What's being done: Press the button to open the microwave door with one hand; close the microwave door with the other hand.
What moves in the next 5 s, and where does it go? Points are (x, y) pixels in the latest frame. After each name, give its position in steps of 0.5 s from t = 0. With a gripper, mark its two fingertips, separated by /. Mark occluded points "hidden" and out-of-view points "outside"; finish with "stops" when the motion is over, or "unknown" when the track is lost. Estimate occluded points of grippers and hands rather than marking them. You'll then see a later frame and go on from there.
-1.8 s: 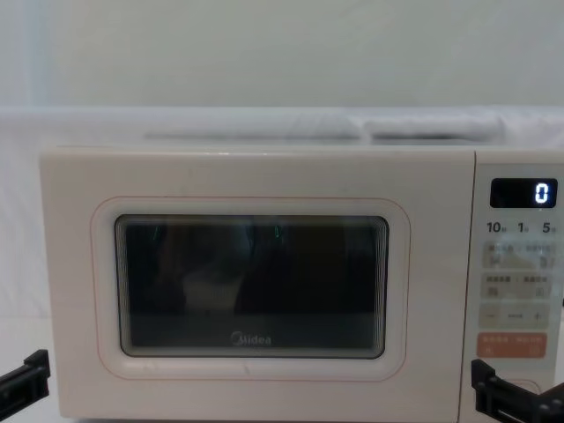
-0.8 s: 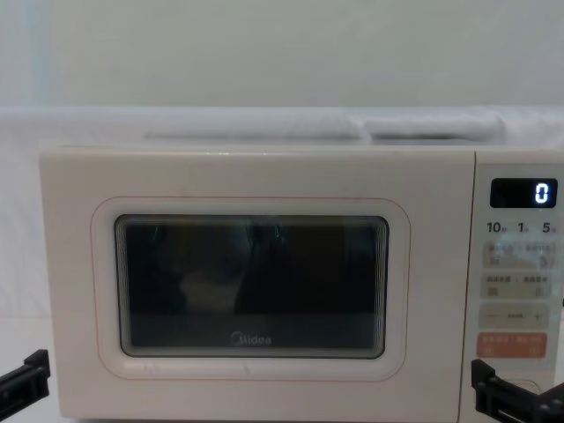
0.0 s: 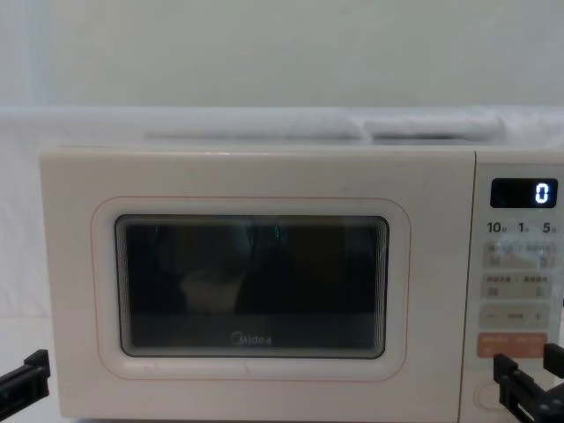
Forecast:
right gripper: (500, 361)/(549, 352) (525, 360)/(536, 358) (526, 360)/(537, 358) (530, 362)/(541, 359) (535, 377)/(546, 374) (519, 396)/(529, 393) (516, 397)/(525, 396) (514, 395)/(524, 394) (513, 393)/(523, 392) (507, 390)/(517, 388) (500, 387)/(510, 385)

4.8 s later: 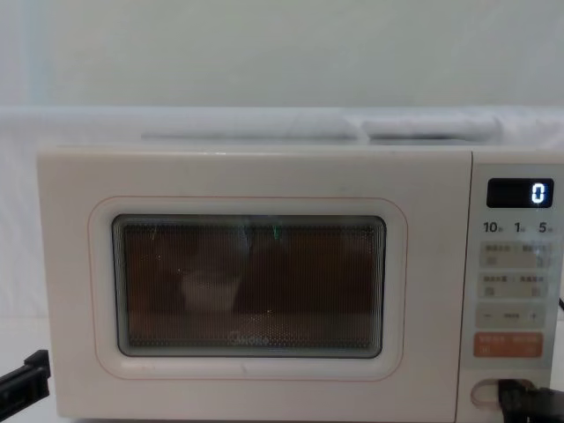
cream microwave door: (255, 286) (248, 305) (120, 308) (35, 308) stops
right gripper: (503, 387)/(513, 385) (496, 387)/(507, 385) (509, 392)/(519, 390) (532, 392)/(542, 389) (548, 394)/(562, 389) (541, 401)/(562, 393) (540, 409)/(562, 400) stops

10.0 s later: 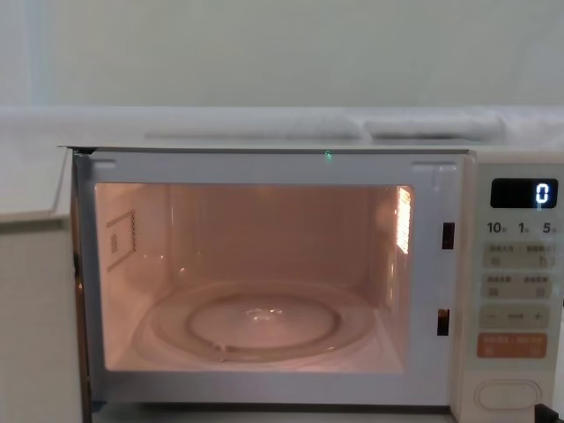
cream microwave door: (34, 307) (39, 307) (172, 309) (234, 308) (249, 303) (262, 299) (262, 293) (262, 288) stops
left gripper: outside outside (159, 220)/(148, 214) (184, 217)/(172, 212) (224, 213)/(211, 208) (257, 207)/(244, 202) (262, 196)/(250, 192) (268, 186)/(256, 182) (270, 185)/(258, 181) (270, 184)/(258, 181) (264, 186)/(252, 182)

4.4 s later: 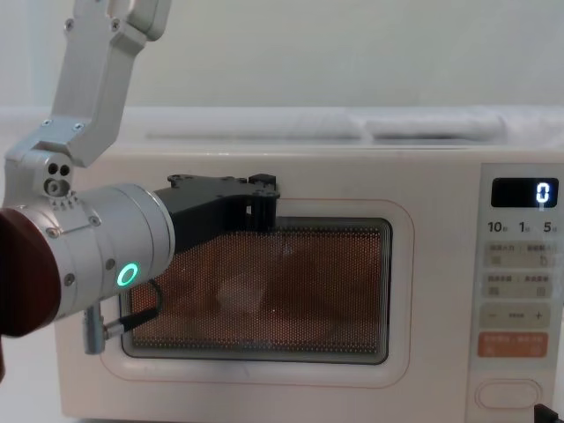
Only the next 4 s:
left gripper: (271, 184)/(259, 181) (265, 185)/(253, 182) (259, 186)/(247, 184) (242, 208)/(218, 204) (219, 243)/(176, 237) (199, 294)/(130, 286) (180, 352)/(88, 343) (169, 377)/(77, 369) (167, 384)/(75, 376)

